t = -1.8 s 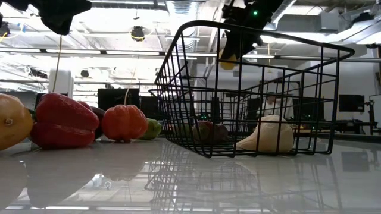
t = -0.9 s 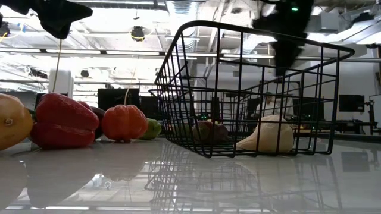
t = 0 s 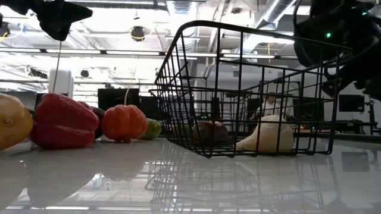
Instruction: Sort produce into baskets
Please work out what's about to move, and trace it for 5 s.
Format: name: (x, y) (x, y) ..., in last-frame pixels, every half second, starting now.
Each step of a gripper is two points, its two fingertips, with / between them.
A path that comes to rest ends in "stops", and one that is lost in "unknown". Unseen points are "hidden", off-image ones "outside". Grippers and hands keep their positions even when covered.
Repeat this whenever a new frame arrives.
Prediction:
black wire basket: (250, 92) (251, 91) (233, 80) (191, 91) (182, 93) stops
white garlic bulb: (269, 136) (270, 135) (254, 127) (217, 132) (210, 133) stops
purple eggplant: (210, 132) (210, 131) (226, 129) (176, 131) (166, 132) stops

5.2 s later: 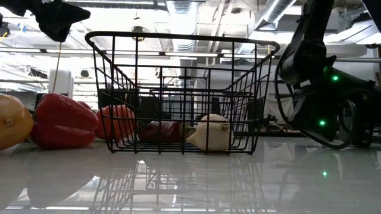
small red-orange fruit: hidden hidden hidden hidden hidden hidden hidden hidden hidden (376, 113) (332, 95)
robot's right gripper: outside outside outside outside outside outside outside outside outside outside (350, 103)/(348, 102)

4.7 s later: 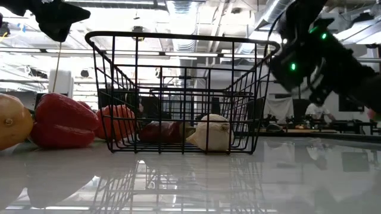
small red-orange fruit: (376, 113) (310, 86) (245, 60) hidden hidden hidden (232, 133) stops
robot's left gripper: (87, 13)/outside (87, 13)/outside (88, 13)/outside (89, 14)/outside (94, 17)/outside (98, 25)/(98, 16) (107, 67)/(112, 57) (99, 82)/(109, 78) (101, 107)/(111, 106) (102, 127)/(111, 130) (99, 131)/(107, 135)
robot's right gripper: outside/(380, 109) (322, 93)/(322, 95) (239, 54)/(240, 58) (217, 77)/(220, 78) (219, 84)/(225, 85) (225, 64)/(231, 66) (245, 23)/(251, 26) (269, 2)/(271, 9) (268, 3)/(270, 10) (267, 8)/(269, 14) (267, 9)/(269, 16)

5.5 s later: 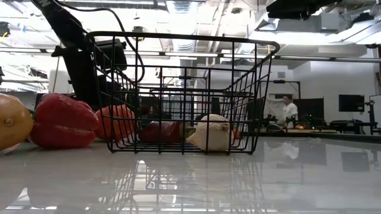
long green vegetable: hidden (108, 86) (142, 12) (191, 109) (195, 125) stops
dark purple-red fruit: (92, 122) (92, 122) (92, 122) (92, 122) (92, 122) (92, 122) (92, 122) (92, 122) (92, 122) (87, 115) (104, 92)
robot's left gripper: (97, 128)/(102, 131) (121, 84)/(128, 83) (163, 12)/outside (180, 29)/(185, 11) (146, 54)/(152, 48) (104, 67)/(110, 64) (77, 106)/(87, 107) (82, 104)/(94, 105) (76, 114)/(90, 116) (75, 121)/(87, 123) (103, 79)/(113, 80)

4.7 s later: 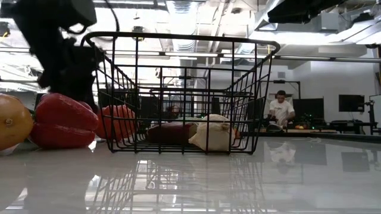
dark purple-red fruit: (85, 110) (116, 81) (148, 52) (164, 76) (171, 117) (172, 123) stops
robot's left gripper: (84, 111)/(94, 112) (116, 55)/(128, 57) (146, 51)/(158, 50) (163, 76)/(174, 73) (162, 72)/(176, 71) (109, 77)/(121, 81) (69, 111)/(82, 115) (62, 117)/(76, 122) (65, 126)/(75, 129) (104, 107)/(114, 105) (151, 70)/(159, 65)

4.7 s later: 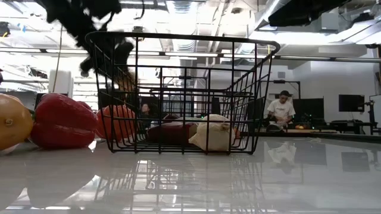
robot's left gripper: (124, 83)/(132, 81) (157, 81)/(166, 77) (148, 75)/(159, 73) (99, 89)/(110, 94) (87, 97)/(98, 104) (77, 106)/(85, 116) (81, 106)/(91, 116) (76, 114)/(90, 125) (74, 119)/(89, 129) (71, 122)/(81, 130) (122, 92)/(132, 91)

